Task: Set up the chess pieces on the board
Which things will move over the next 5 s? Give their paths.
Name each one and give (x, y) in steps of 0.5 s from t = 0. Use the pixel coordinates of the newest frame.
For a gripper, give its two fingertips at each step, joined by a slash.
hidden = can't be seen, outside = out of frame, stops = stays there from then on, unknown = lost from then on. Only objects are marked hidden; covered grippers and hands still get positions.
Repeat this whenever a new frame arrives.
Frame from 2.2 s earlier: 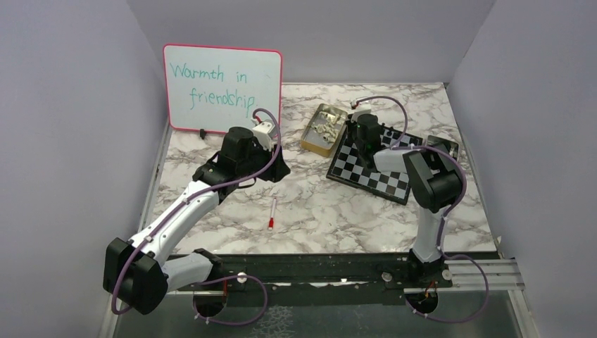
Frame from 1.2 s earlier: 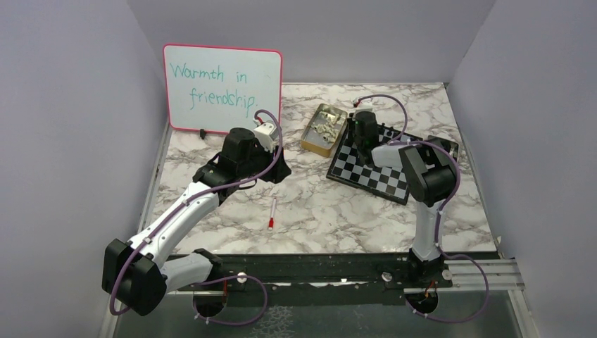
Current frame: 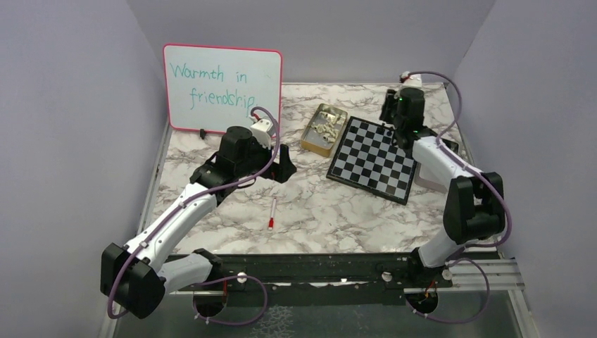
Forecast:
robot's right gripper: (385, 106)/(394, 107) (436, 133)/(440, 135) (430, 143)/(432, 147) (434, 145)/(434, 148) (432, 149)/(432, 153) (432, 146)/(432, 150) (431, 145)/(431, 150) (431, 145)/(431, 149) (431, 146)/(431, 147) (434, 146)/(434, 146) (447, 132)/(447, 132)

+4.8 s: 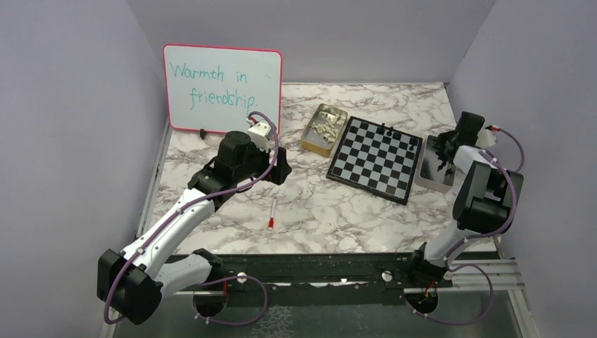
black chess piece: hidden (426, 128) (371, 120) (363, 123) (362, 125) stops
robot's right gripper: (443, 139)/(443, 139) (431, 122)/(431, 122) (374, 113)/(374, 113) (363, 119)/(363, 119) (362, 118)/(362, 118) (364, 121)/(364, 121) (360, 122)/(361, 122) stops

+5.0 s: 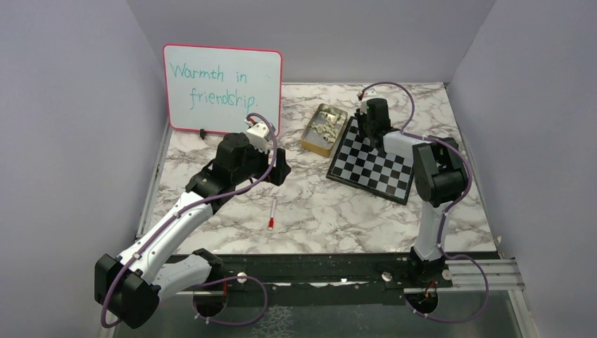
robot's right gripper: (360, 126)/(363, 125) (360, 128)/(362, 127) (360, 128)/(361, 128) (358, 127)/(362, 126) (369, 113)/(375, 113) (431, 131)/(437, 133) (433, 154)/(439, 156) (443, 152)/(449, 153) (440, 153)/(445, 154) stops

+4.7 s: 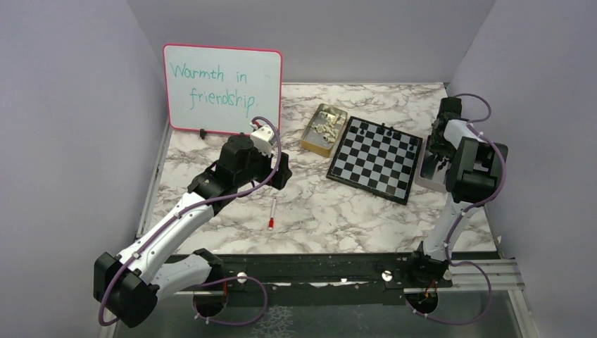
robot's right gripper: (437, 154)/(441, 155) (436, 153)/(440, 154) (438, 157)/(440, 158) (440, 158)/(440, 158) (439, 155)/(439, 155) (416, 145)/(416, 145) (404, 145)/(404, 145) (404, 146)/(404, 146) (404, 144)/(404, 144) stops

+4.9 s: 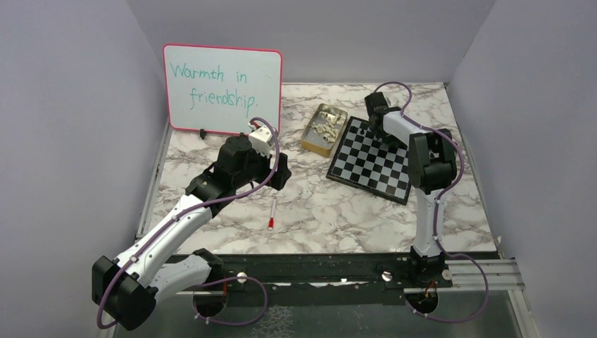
robot's right gripper: (401, 143)/(402, 142) (400, 142)/(400, 142) (395, 139)/(398, 138) (404, 138)/(406, 140) (405, 142)/(407, 145) (412, 146)/(414, 150) (411, 146)/(413, 150) (409, 145)/(411, 149) (409, 146)/(410, 149) (408, 148)/(408, 148) (404, 149)/(404, 149)

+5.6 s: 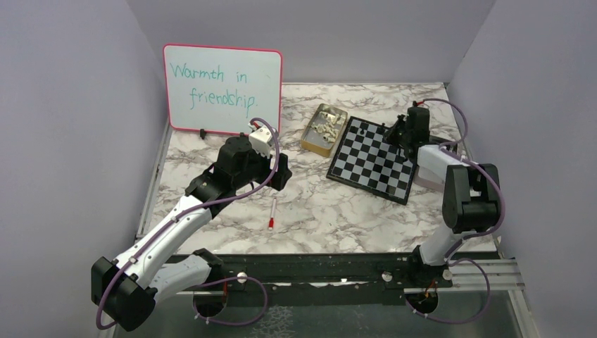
robot's left gripper: (268, 161)/(291, 173) (267, 161)/(291, 173) (267, 161)/(291, 173) (267, 162)/(291, 174) (268, 162)/(291, 174) (273, 154)/(295, 163) (322, 124)/(335, 132) (348, 125)/(356, 134) (351, 137)/(355, 145) (354, 144)/(357, 151) (355, 146)/(358, 152)
robot's right gripper: (385, 134)/(385, 134) (365, 135)/(365, 135) (363, 149)/(364, 149) (361, 153)/(364, 153) (362, 153)/(365, 153) (360, 139)/(364, 140) (375, 139)/(378, 140) (365, 139)/(368, 140) (372, 144)/(374, 145) (380, 144)/(383, 146) (386, 144)/(389, 146)

